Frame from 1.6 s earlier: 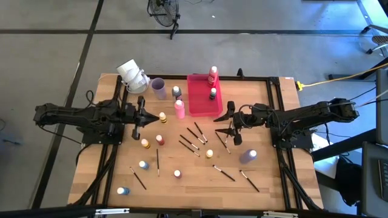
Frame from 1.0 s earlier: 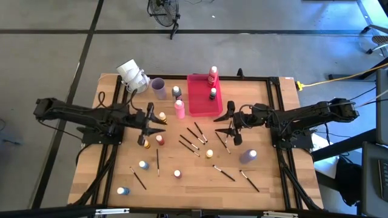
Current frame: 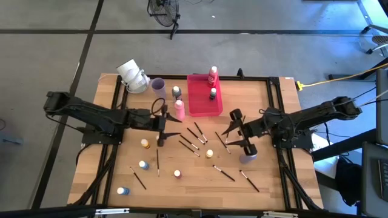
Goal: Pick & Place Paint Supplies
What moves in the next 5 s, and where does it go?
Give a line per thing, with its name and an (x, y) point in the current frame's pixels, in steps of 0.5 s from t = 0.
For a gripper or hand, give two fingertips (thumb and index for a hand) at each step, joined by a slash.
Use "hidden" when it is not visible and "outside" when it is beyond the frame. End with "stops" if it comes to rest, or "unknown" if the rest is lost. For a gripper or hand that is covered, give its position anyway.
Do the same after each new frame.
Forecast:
robot's left gripper: (182, 123)/(181, 133) (190, 132)/(187, 141) (196, 135)/(193, 144) (200, 140)/(197, 148) (201, 143)/(198, 152) stops
robot's right gripper: (226, 145)/(222, 135) (228, 147)/(224, 137) (231, 146)/(227, 136) (232, 150)/(227, 140) (234, 155)/(229, 145) stops

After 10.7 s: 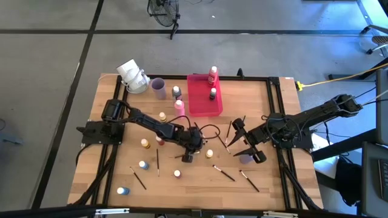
black-handled paintbrush: hidden hidden hidden (191, 116) (179, 90) hidden hidden hidden hidden hidden hidden
robot's left gripper: (197, 150)/(197, 150) (197, 150)/(197, 150) (203, 142)/(203, 142) (201, 113)/(201, 113) (178, 83)/(178, 83) (156, 71)/(156, 71) (155, 66)/(155, 66) (154, 67)/(154, 67) (156, 68)/(157, 68) (159, 70)/(160, 71) (160, 71)/(161, 72)
robot's right gripper: (233, 156)/(227, 147) (232, 156)/(227, 147) (235, 161)/(229, 152) (235, 162)/(229, 154) (231, 158)/(226, 149) (224, 146)/(222, 136) (223, 142)/(220, 132) stops

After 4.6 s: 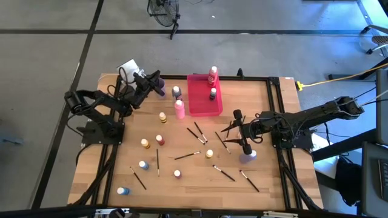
robot's left gripper: (160, 71)/(160, 71) (159, 71)/(161, 72) (159, 70)/(164, 74) (176, 81)/(179, 88) (174, 81)/(177, 89) (174, 84)/(178, 94) (175, 85)/(178, 94) (176, 86)/(180, 95) (177, 88)/(180, 97) (178, 87)/(181, 94) (178, 85)/(181, 92)

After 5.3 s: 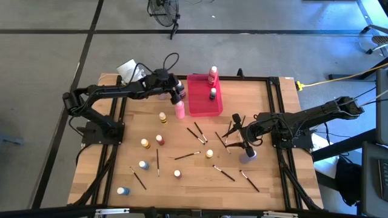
large dark gray paint bottle: (180, 90) (184, 76) (191, 64) (198, 65) (200, 71) (201, 75) stops
human hand: outside outside outside (185, 200)/(172, 196) (189, 199)/(177, 194) (191, 199)/(181, 193) (191, 199)/(184, 194) (192, 199)/(185, 194) (192, 201)/(183, 192) stops
robot's left gripper: (181, 80)/(184, 88) (185, 67)/(189, 75) (190, 51)/(195, 58) (199, 57)/(203, 64) (201, 63)/(205, 69) (203, 66)/(206, 72) (206, 69)/(209, 76) (206, 70)/(209, 77) (204, 70)/(208, 79) (207, 71)/(209, 82) (205, 67)/(208, 77)

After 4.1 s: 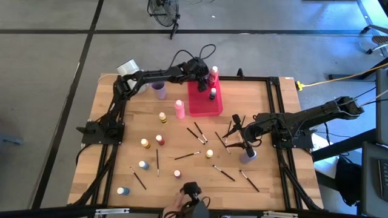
robot's left gripper: (203, 70)/(207, 79) (206, 70)/(209, 80) (206, 66)/(208, 77) (205, 57)/(209, 68) (197, 68)/(200, 81) (194, 104)/(196, 118) (194, 134)/(195, 148) (193, 143)/(195, 155) (195, 141)/(198, 152) (196, 142)/(199, 153) (198, 143)/(201, 154)
robot's right gripper: (225, 147)/(222, 138) (225, 147)/(222, 138) (225, 147)/(222, 138) (225, 147)/(222, 138) (225, 147)/(222, 138) (226, 149)/(223, 140) (227, 149)/(223, 141) (227, 150)/(223, 141) (230, 143)/(227, 134) (238, 137)/(236, 128) (245, 135)/(243, 126)

